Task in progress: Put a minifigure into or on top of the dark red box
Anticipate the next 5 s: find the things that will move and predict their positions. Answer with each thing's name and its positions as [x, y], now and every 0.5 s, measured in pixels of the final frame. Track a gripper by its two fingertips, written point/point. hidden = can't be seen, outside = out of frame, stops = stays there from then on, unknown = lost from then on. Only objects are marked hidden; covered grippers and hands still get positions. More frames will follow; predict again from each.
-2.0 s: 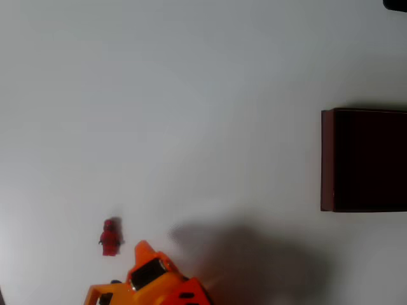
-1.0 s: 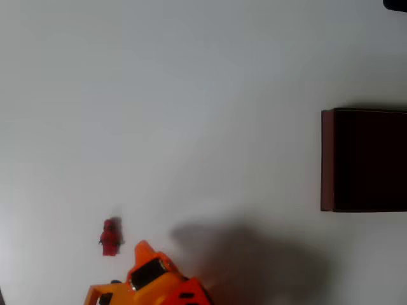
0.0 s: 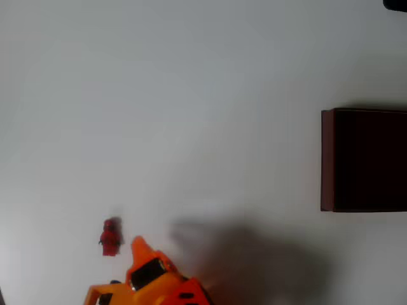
gripper: [143, 245]/[140, 241] [137, 235]/[136, 227] [181, 243]/[210, 233] [144, 274]/[174, 281] [123, 269]/[150, 280] [121, 274]/[148, 278] [99, 269]/[125, 271] [90, 258]/[115, 258] [85, 244]/[108, 245] [99, 247]/[122, 248] [99, 253]/[122, 255]

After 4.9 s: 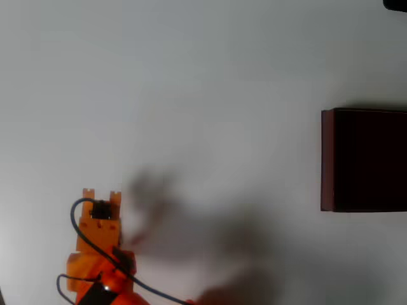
gripper: [99, 253]/[122, 254] [94, 251]/[116, 253] [97, 252]/[118, 254] [96, 248]/[114, 249] [97, 246]/[104, 246] [118, 248]/[125, 247] [201, 229]/[209, 227] [279, 211]/[287, 209] [355, 183]/[363, 181] [369, 171]/[383, 169] [351, 171]/[366, 165]

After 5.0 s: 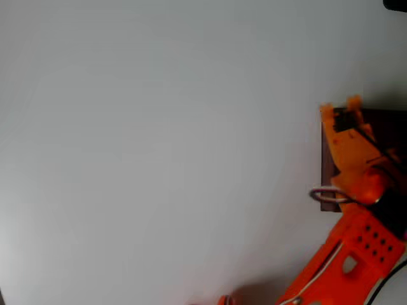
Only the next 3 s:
gripper: [351, 171]/[366, 165] [260, 186]/[260, 186] [191, 216]/[191, 216] [180, 228]/[180, 228] [171, 232]/[171, 232] stops

